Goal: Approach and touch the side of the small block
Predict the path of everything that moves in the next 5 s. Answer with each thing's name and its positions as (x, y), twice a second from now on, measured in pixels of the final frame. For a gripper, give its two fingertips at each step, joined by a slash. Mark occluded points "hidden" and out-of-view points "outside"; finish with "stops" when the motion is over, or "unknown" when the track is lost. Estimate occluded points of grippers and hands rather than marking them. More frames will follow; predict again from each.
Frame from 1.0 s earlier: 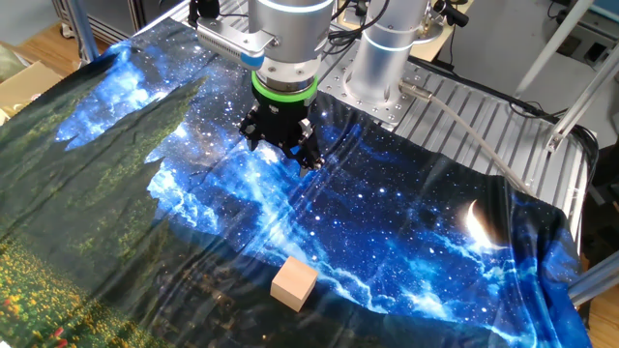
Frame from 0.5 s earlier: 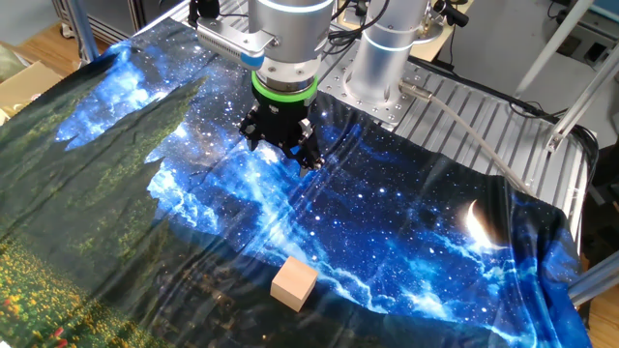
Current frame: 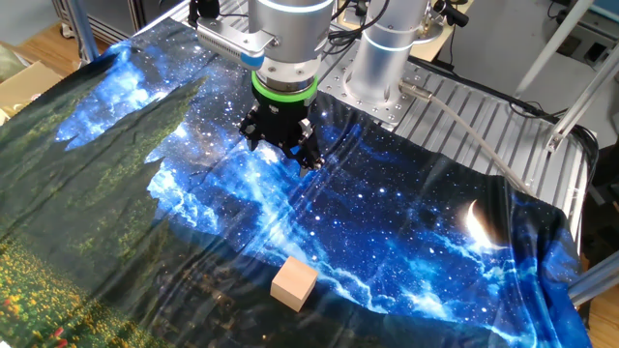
gripper: (302, 175)/(255, 150) (302, 175)/(255, 150) (301, 173)/(254, 150) (285, 172)/(267, 162) (274, 167)/(273, 166) (274, 166)/(274, 166) (274, 167)/(274, 167) (273, 176)/(273, 176) (272, 193)/(272, 193) (271, 219)/(271, 219) (263, 237)/(263, 237)

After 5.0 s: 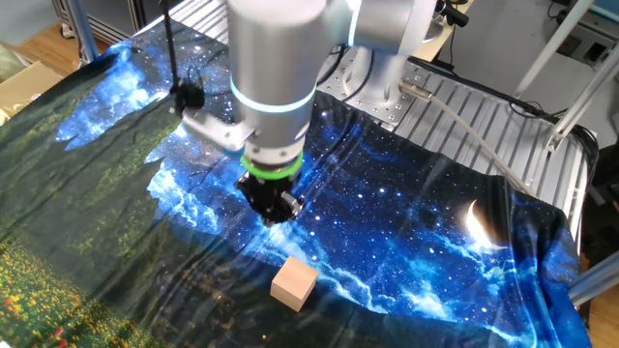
gripper: (260, 258)/(260, 258) (257, 260)/(257, 260) (259, 264)/(259, 264) (266, 266)/(266, 266) (273, 269)/(273, 269) (279, 272)/(279, 272) (279, 272)/(279, 272) (267, 268)/(267, 268) (263, 260)/(263, 260) (258, 252)/(258, 252) (256, 252)/(256, 252)

